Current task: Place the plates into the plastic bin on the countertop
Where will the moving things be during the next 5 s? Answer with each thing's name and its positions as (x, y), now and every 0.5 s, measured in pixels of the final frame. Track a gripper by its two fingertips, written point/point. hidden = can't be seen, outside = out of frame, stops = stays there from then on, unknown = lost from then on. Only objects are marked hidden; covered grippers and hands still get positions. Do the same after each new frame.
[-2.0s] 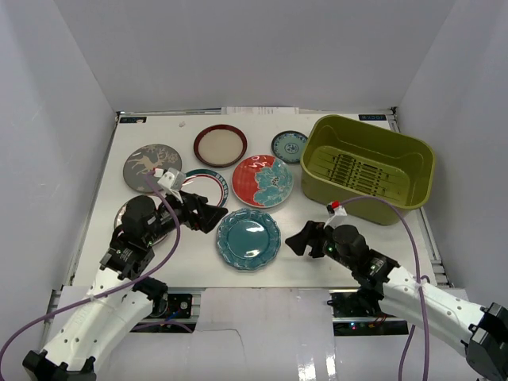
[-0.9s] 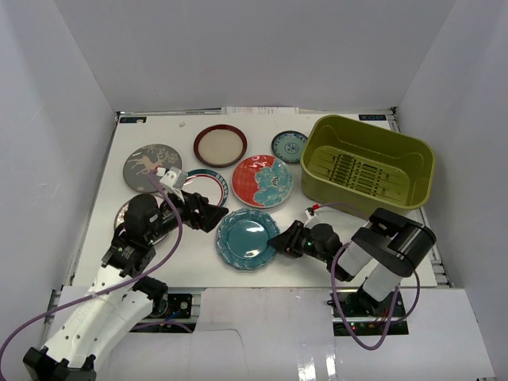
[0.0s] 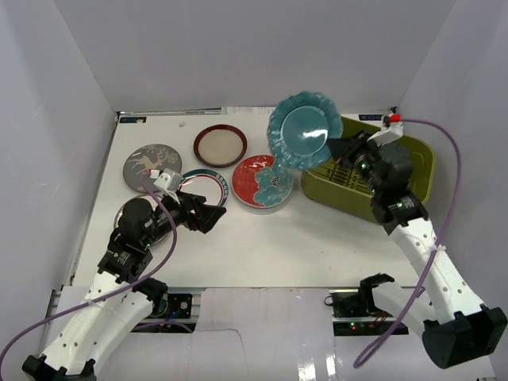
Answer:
teal scalloped plate: (305, 130) (348, 147) (353, 167) (346, 171) stops
red plate with teal flower: (263, 181) (263, 181) (263, 181) (263, 181) (263, 181) (263, 181) (263, 182) (247, 198) (254, 214) (258, 214) (301, 169)
robot's left gripper: (206, 197)/(225, 207) (208, 201)/(227, 208) (213, 208)/(232, 205) (225, 212)/(241, 201) (239, 207)/(254, 195) (240, 200)/(250, 191) (243, 188)/(243, 188) (220, 205)/(220, 205) (223, 214)/(223, 214) (223, 216)/(234, 214) (200, 192)/(221, 197)
robot's right gripper: (327, 141)/(328, 141) (376, 152)/(377, 153) (370, 174)/(372, 175) (370, 161)/(387, 175) (356, 153)/(375, 162) (329, 171)/(346, 174) (319, 179)/(335, 180) (296, 199)/(315, 197) (279, 210)/(296, 204) (280, 206)/(281, 206) (342, 148)/(343, 148)

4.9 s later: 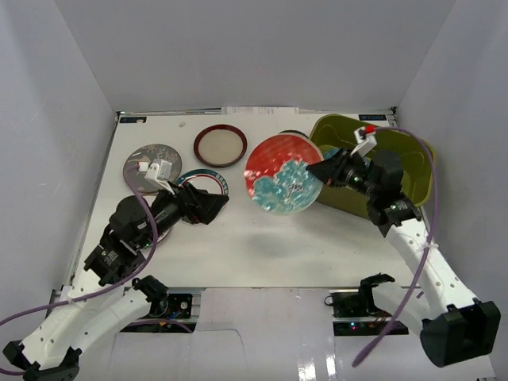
red plate with teal flower: (284, 174) (361, 151) (358, 163) (354, 174) stops
white plate with green and red rim: (200, 192) (200, 192) (200, 192) (200, 192) (200, 192) (201, 190) (210, 191) (239, 191) (263, 201) (342, 155) (358, 154)
robot's left gripper: (208, 191)/(227, 195) (190, 210)/(212, 208) (193, 224)/(215, 216) (195, 226)/(217, 215) (192, 227)/(208, 212) (192, 218)/(201, 206) (196, 206)/(196, 206) (215, 205)/(215, 205) (223, 215)/(231, 214) (209, 197)/(227, 207) (201, 205)/(221, 214)
robot's right gripper: (308, 166)/(309, 166) (382, 153)/(383, 154) (374, 170)/(376, 172) (378, 160)/(396, 177) (322, 172)/(343, 177) (277, 208)/(294, 201) (273, 211)/(291, 203) (266, 205)/(285, 198) (275, 188)/(276, 187) (373, 144)/(374, 144) (376, 165)/(384, 173)

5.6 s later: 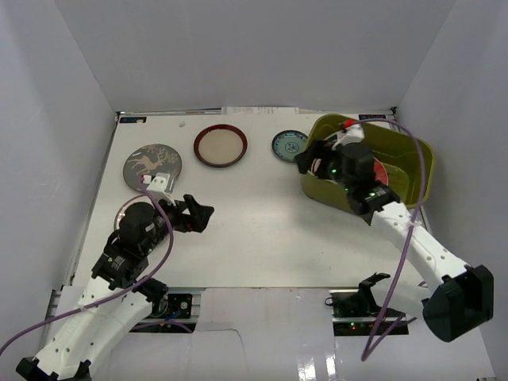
white plate with orange sunburst: (144, 221) (144, 221) (144, 221) (169, 207) (281, 149) (352, 139) (357, 168) stops
grey plate with deer: (152, 168) (152, 168) (152, 168) (152, 168) (152, 168) (152, 168) (152, 168) (152, 168) (155, 168) (169, 168) (194, 170)
robot's left gripper: (189, 202)/(212, 207) (167, 186)/(193, 185) (164, 179)/(189, 179) (168, 182)/(193, 182) (177, 178)/(202, 175) (195, 192)/(217, 182) (164, 199)/(178, 180) (148, 211)/(154, 190) (150, 190)/(150, 187) (146, 189)/(146, 189) (172, 189)/(172, 189)
robot's right gripper: (297, 156)/(321, 160) (205, 215)/(226, 207) (173, 214)/(190, 209) (170, 221)/(170, 221) (250, 175)/(251, 175) (381, 166)/(382, 166) (368, 168)/(384, 182) (345, 161)/(364, 167) (294, 185)/(311, 181) (247, 205)/(263, 197) (227, 190)/(244, 187)

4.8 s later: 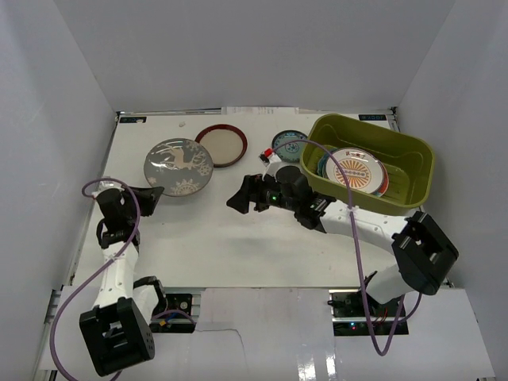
grey plate with deer: (179, 167) (237, 161) (304, 147) (365, 141) (362, 156) (359, 171) stops
beige plate with dark red rim: (220, 146) (220, 146) (220, 146) (220, 146) (222, 145) (224, 144) (224, 163) (236, 172) (262, 166) (313, 159) (360, 161)
robot's left gripper: (161, 188)/(161, 188) (195, 187)/(195, 187) (195, 181)/(200, 171) (196, 180)/(203, 166) (197, 170)/(206, 156) (206, 159)/(209, 157) (203, 171)/(203, 171) (209, 181)/(209, 181) (217, 190)/(219, 188) (221, 178)/(229, 170) (248, 162)/(258, 153)
robot's right gripper: (228, 201)/(244, 196) (238, 172)/(255, 173) (276, 167)/(278, 167) (381, 149)/(382, 150) (370, 166)/(379, 177) (380, 164)/(399, 179) (320, 163)/(340, 168) (267, 171)/(287, 169) (269, 165)/(270, 165) (358, 141)/(359, 142) (383, 172)/(384, 174)

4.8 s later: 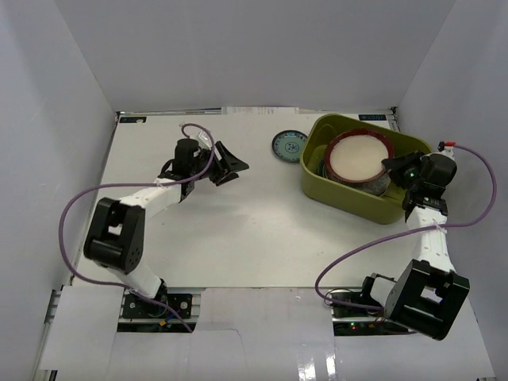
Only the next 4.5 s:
beige plate with dark red rim: (360, 156) (360, 166) stops
small blue patterned plate: (291, 147) (291, 147) (290, 147) (280, 151) (239, 164) (246, 181) (334, 130) (365, 153) (360, 163) (358, 167)
robot's left gripper: (237, 174)/(247, 165) (258, 156)/(269, 148) (270, 149)/(280, 143) (262, 157)/(262, 157) (220, 169)/(220, 169) (223, 182)/(224, 182) (207, 185)/(226, 188) (203, 197)/(223, 202) (205, 195)/(224, 199) (192, 153)/(211, 165)
robot's right gripper: (384, 160)/(386, 161) (381, 163)/(392, 179) (385, 145)/(405, 160) (322, 155)/(343, 158) (269, 177)/(289, 172) (266, 179)/(268, 178) (347, 138)/(347, 138) (378, 167)/(381, 170) (382, 150)/(400, 165) (365, 147)/(386, 144)

